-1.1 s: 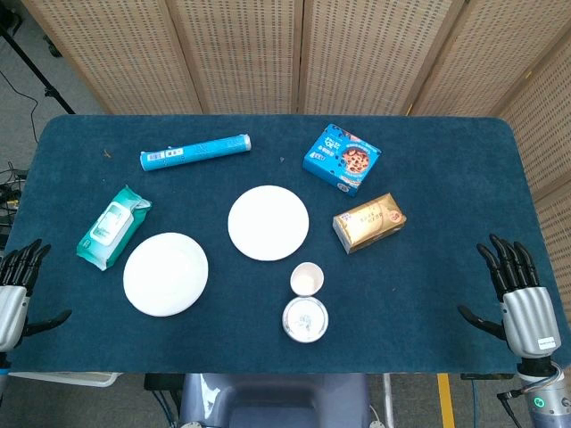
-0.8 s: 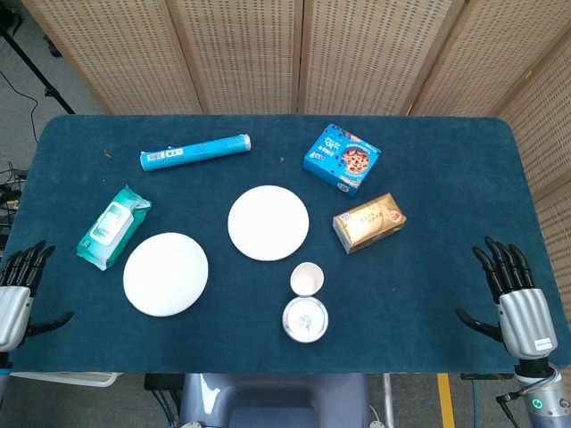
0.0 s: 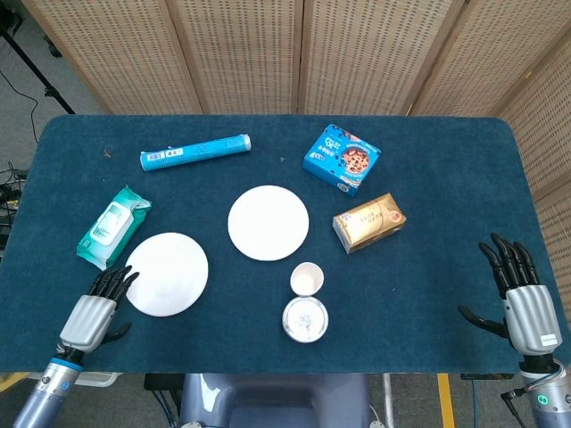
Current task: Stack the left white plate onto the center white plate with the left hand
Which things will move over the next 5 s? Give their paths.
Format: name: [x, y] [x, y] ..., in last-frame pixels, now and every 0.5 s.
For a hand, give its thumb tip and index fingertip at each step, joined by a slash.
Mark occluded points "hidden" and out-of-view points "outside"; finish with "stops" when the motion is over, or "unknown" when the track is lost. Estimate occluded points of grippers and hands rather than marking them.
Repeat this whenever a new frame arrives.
white plate: [166, 274] [166, 274] [166, 274] [165, 273] [166, 270] [173, 257] [192, 231] [235, 210] [274, 209] [274, 218] [269, 222]
left robot hand: [130, 324]/[138, 273] [144, 320]/[153, 278] [154, 317]/[163, 286] [150, 315]/[153, 302] [149, 311]/[152, 299] [151, 290]/[154, 279] [170, 265]/[172, 255] [214, 241]/[216, 232] [255, 234]/[257, 227] [252, 245]/[258, 231] [243, 254]/[252, 220]

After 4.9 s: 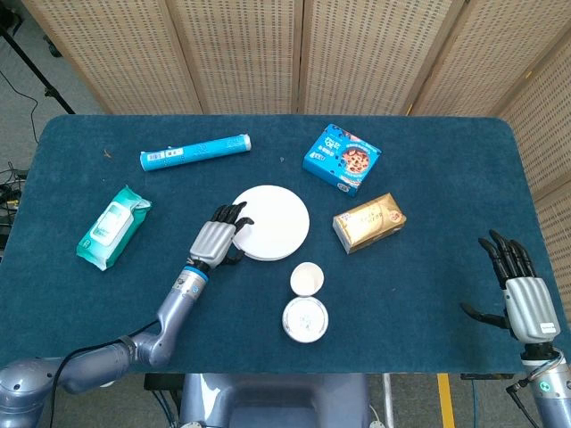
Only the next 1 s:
left robot hand: [244, 251]/[253, 223] [240, 267]/[246, 210] [168, 256]/[170, 195]

